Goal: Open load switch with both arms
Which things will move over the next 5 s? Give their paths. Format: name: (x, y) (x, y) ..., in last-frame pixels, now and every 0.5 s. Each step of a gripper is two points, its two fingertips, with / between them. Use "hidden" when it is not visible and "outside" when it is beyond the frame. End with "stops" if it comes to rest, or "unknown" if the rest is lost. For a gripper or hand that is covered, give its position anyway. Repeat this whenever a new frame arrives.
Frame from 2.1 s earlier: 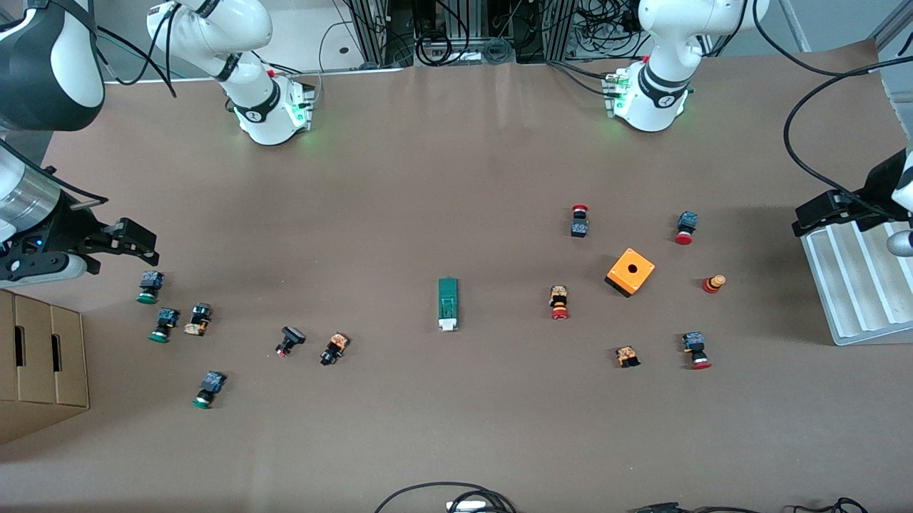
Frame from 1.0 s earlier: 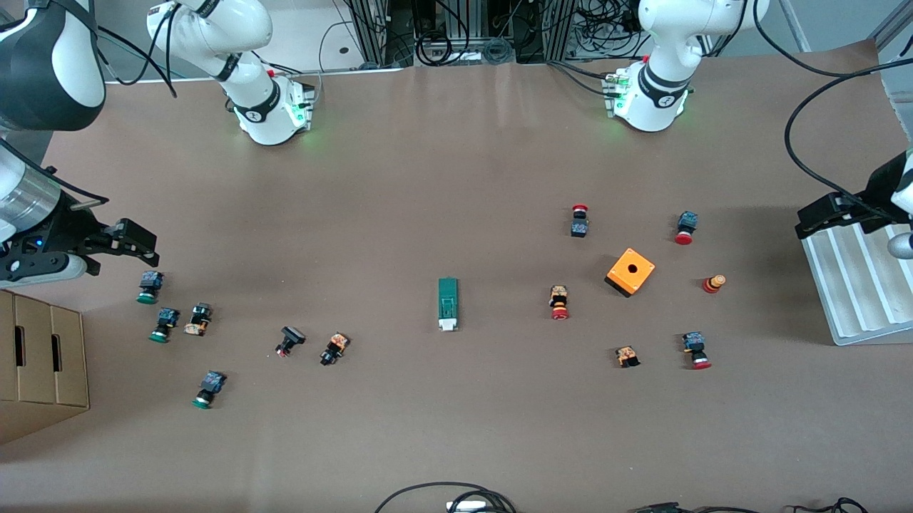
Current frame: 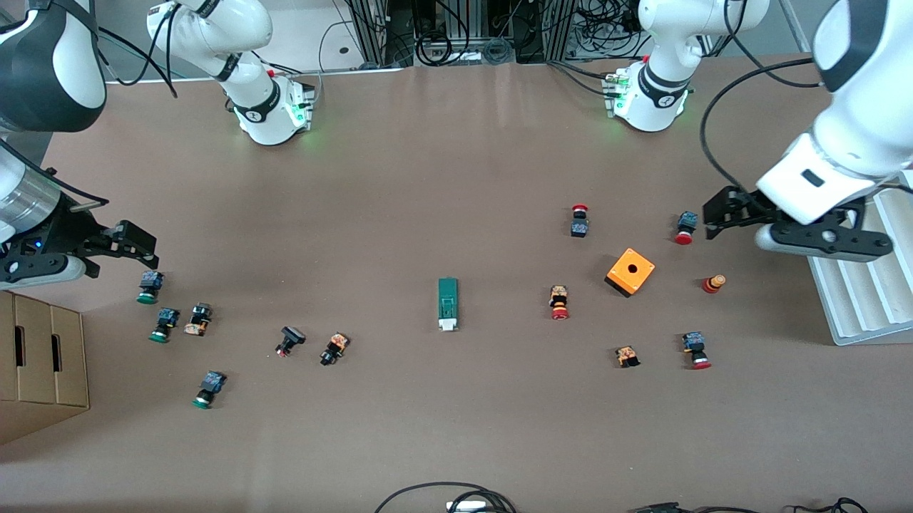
robot's left gripper: (711, 235)/(772, 242) (653, 257)/(713, 265) (575, 257)/(637, 258) (497, 239)/(554, 234) (443, 236)/(494, 227) (425, 246)/(470, 237) (427, 252)/(467, 241) (424, 261)/(463, 254) (420, 263)/(458, 259) (420, 275)/(458, 273) (426, 280)/(462, 278)
robot's right gripper: (101, 273)/(155, 265) (101, 273)/(155, 265) (100, 275)/(154, 267) (100, 275)/(154, 267) (108, 277)/(162, 268) (114, 278)/(169, 268) (100, 278)/(154, 270) (122, 285)/(174, 276) (159, 297)/(207, 291) (232, 299)/(277, 308) (314, 299)/(348, 325)

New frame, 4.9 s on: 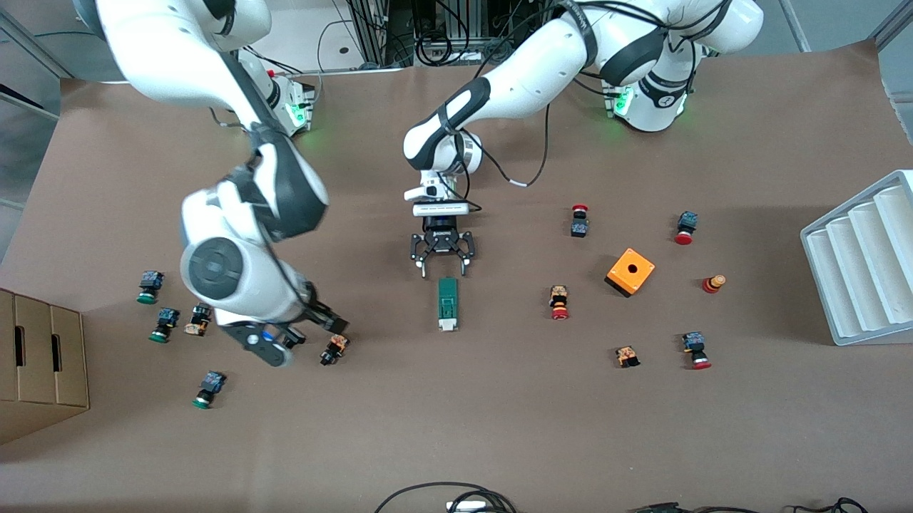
robot's right gripper: (303, 299)/(339, 323) (379, 298)/(401, 332) (418, 301)/(430, 338) (449, 295)/(454, 331) (449, 302)/(452, 335) (449, 309)/(451, 340) (451, 311)/(452, 336) (453, 313)/(454, 332) stops

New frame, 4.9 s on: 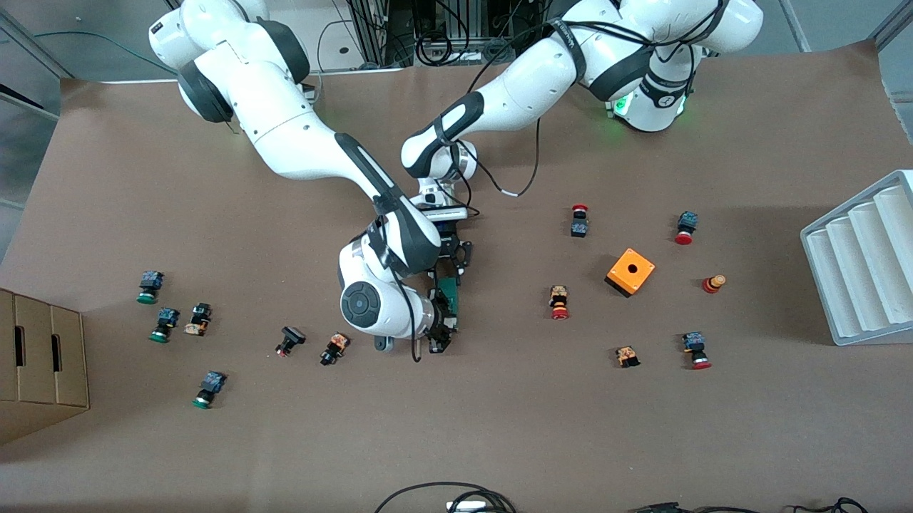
robot's right gripper: (454, 319)/(454, 331) (452, 316)/(453, 327) (451, 310)/(451, 321) (451, 302)/(452, 313) stops

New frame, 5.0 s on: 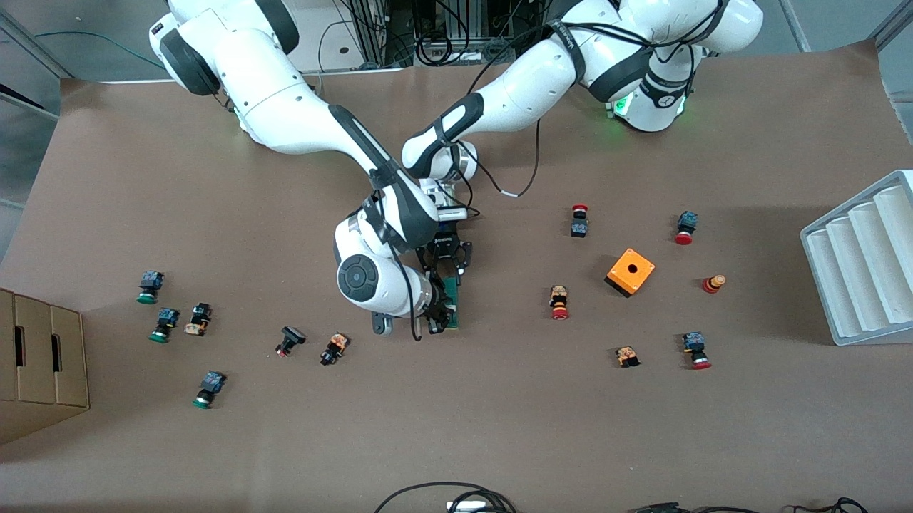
robot's right gripper: (450, 302)/(451, 312) (451, 302)/(453, 311) (449, 301)/(450, 308) (446, 294)/(448, 301) (448, 287)/(450, 293) (448, 284)/(449, 291) (448, 285)/(449, 291) (437, 290)/(442, 308) (342, 281)/(365, 315) (176, 253)/(213, 265) (75, 250)/(124, 243)

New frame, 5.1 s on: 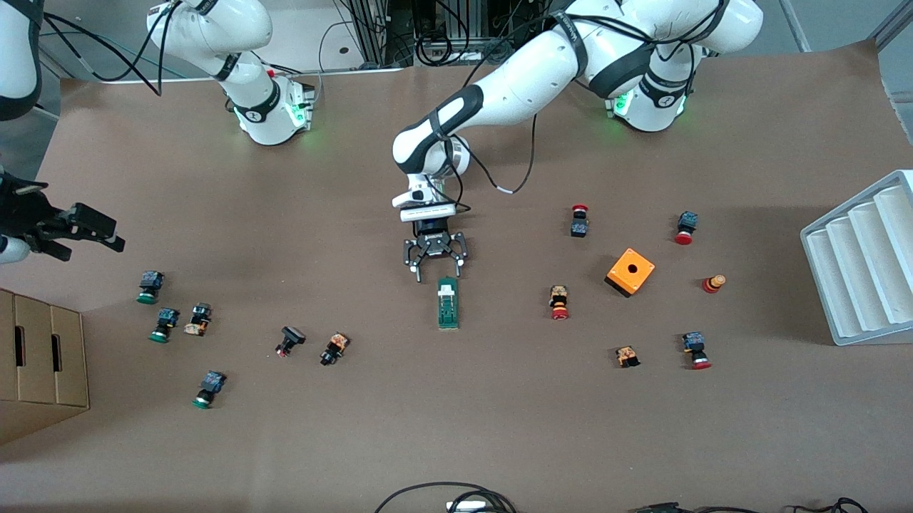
robot's left gripper: (422, 284)/(458, 279) (417, 275)/(453, 268) (407, 260)/(446, 252) (397, 240)/(439, 231) (403, 231)/(448, 222) (403, 234)/(452, 228) (421, 238)/(474, 234) (453, 249)/(510, 249) (496, 257)/(557, 260) (560, 262)/(625, 268) (642, 288)/(703, 284)
robot's right gripper: (73, 255)/(122, 247) (66, 265)/(119, 256) stops

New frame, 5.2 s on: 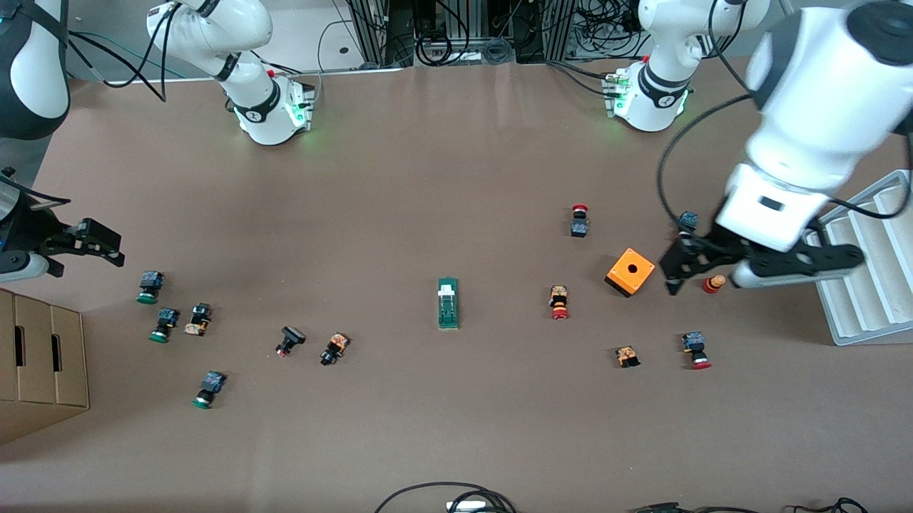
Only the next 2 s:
robot's left gripper: (669, 290)/(727, 283) (751, 277)/(807, 267) (781, 240)/(839, 230) (789, 235)/(847, 226) (801, 222)/(858, 216)

